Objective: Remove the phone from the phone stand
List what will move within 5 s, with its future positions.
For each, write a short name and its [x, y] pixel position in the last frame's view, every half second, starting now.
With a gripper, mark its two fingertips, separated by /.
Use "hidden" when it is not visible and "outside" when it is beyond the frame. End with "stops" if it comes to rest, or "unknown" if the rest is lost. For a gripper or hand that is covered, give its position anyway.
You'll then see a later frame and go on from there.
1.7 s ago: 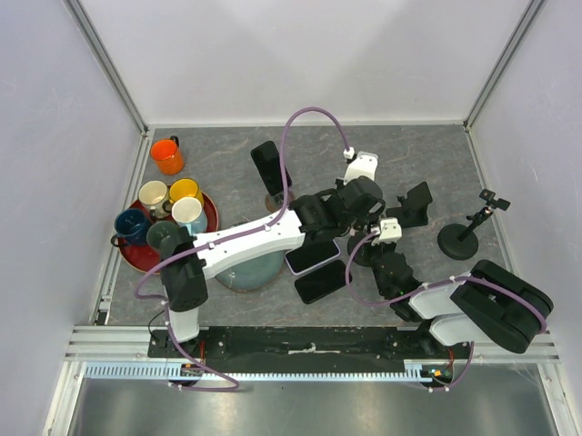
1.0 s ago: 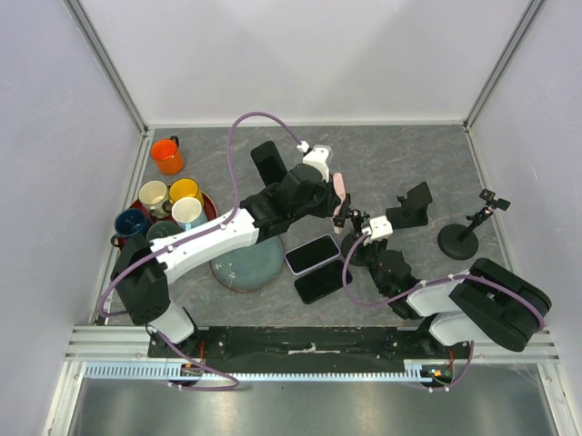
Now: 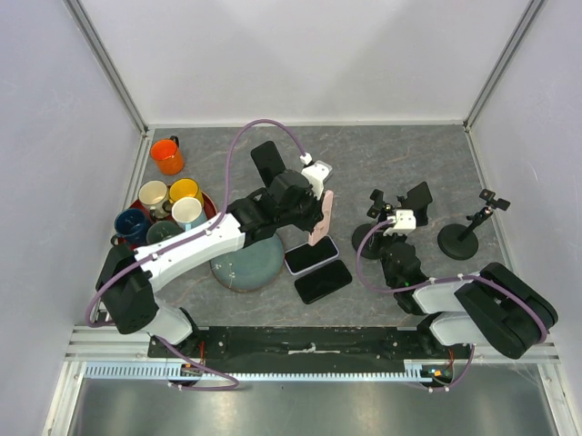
pink-cased phone: [321, 218] [300, 211] [277, 221] [265, 228] [270, 230] [281, 224] [290, 220] [292, 219] [298, 218] [343, 216] [362, 234]
black round-base clamp stand: [371, 225] [370, 226] [355, 194] [345, 173] stops
robot's left gripper: [320, 215]/[322, 216] [298, 207]/[301, 208] [265, 223]/[267, 224] [259, 226]/[261, 227] [264, 227]/[267, 227] [276, 219]/[278, 218] [286, 219]/[288, 219] [286, 220]/[289, 219] [258, 209]/[283, 201] [220, 193]/[253, 192] [212, 207]/[245, 208]
robot's right gripper: [375, 221]/[379, 221] [371, 222]/[377, 222] [352, 195]/[357, 194] [346, 167]/[351, 166] [340, 167]/[366, 162] [330, 205]/[355, 189] [289, 267]/[307, 241] [288, 240]/[301, 230] [303, 238]/[303, 238] [358, 232]/[358, 231] [367, 246]/[368, 246]

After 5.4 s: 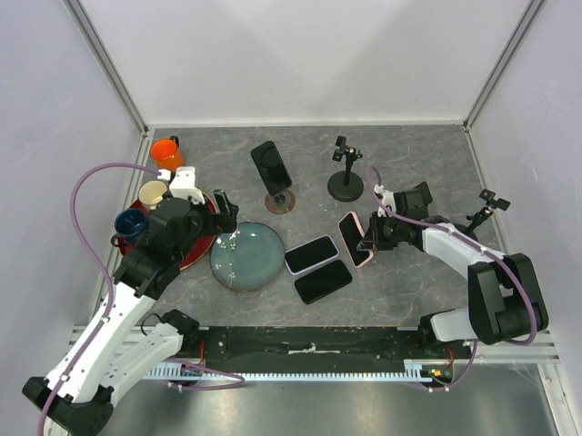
black phone: [271, 167] [271, 167] [271, 167] [271, 167] [271, 167] [271, 167] [271, 167] [268, 169] [266, 169] [281, 164] [329, 207]
robot's right gripper: [360, 248]/[360, 248] [355, 249]/[369, 249] [357, 244]/[381, 241] [320, 208]/[347, 201] [274, 179]/[300, 170] [260, 168]/[285, 157] [256, 165]/[281, 152] [256, 168]/[277, 155] [254, 168]/[276, 155] [264, 158]/[287, 146] [317, 202]/[342, 195]

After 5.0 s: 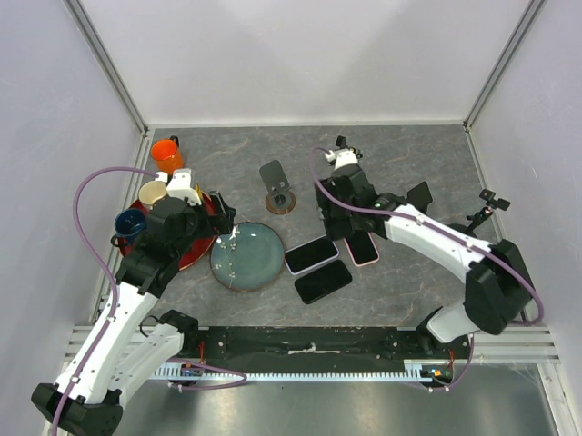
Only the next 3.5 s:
black phone: [334, 211] [379, 259] [393, 282] stops
robot's left gripper: [203, 212]/[233, 210] [203, 212]/[233, 210] [203, 212]/[233, 210] [203, 212]/[233, 210] [191, 210]/[222, 205] [150, 208]/[185, 198] [82, 235]/[118, 223] [72, 242]/[107, 228]
robot's right gripper: [322, 205]/[347, 199] [371, 248]/[397, 254] [384, 270]/[409, 281] [382, 266]/[410, 279] [389, 225]/[419, 235] [444, 186]/[485, 192] [482, 193]/[529, 202] [481, 194]/[529, 203]

